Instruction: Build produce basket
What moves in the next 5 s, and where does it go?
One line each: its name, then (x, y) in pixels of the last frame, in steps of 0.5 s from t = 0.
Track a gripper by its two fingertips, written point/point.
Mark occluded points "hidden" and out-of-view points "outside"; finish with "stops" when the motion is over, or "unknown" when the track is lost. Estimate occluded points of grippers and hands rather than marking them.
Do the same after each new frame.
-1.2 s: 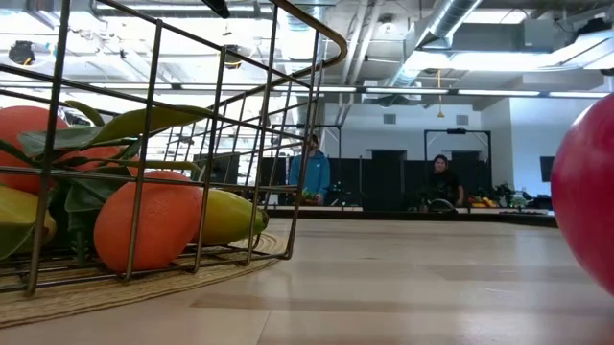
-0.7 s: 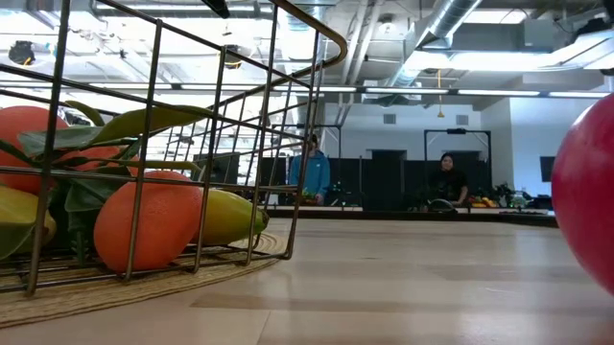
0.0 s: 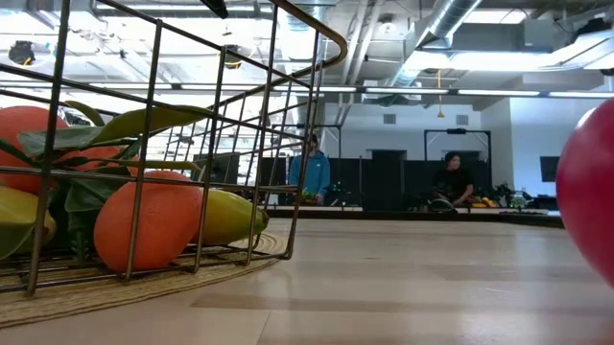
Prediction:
red pomegranate: (612, 192) (601, 134) (595, 100) hidden hidden (176, 43) (186, 81) (210, 110) (217, 118) stops
robot's left gripper: (225, 19)/(218, 10) (225, 19)/(218, 10) (228, 16)/(224, 6) (227, 17)/(225, 6) (226, 17)/(225, 8) (220, 22)/(215, 15) (212, 26)/(205, 18) (211, 26)/(204, 19) outside outside outside
robot's right gripper: outside outside outside outside outside (262, 22)/(262, 22) (260, 62)/(261, 63) (256, 56)/(269, 74) outside/(361, 4) outside outside

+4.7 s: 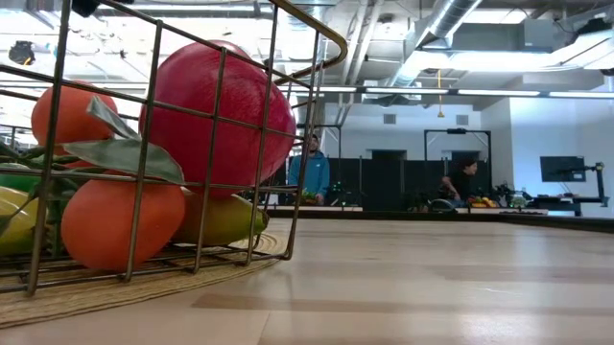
robot's left gripper: (132, 1)/(132, 1) (153, 4)/(153, 4) (151, 29)/(151, 29) (167, 85)/(167, 85) (176, 94)/(176, 94) (174, 115)/(174, 115) (173, 122)/(173, 122) (166, 141)/(166, 141) stops
robot's right gripper: outside outside outside (462, 9)/(462, 9) (500, 45)/(499, 45) (494, 122)/(494, 122) (486, 132)/(486, 133) (487, 135)/(487, 137) stops

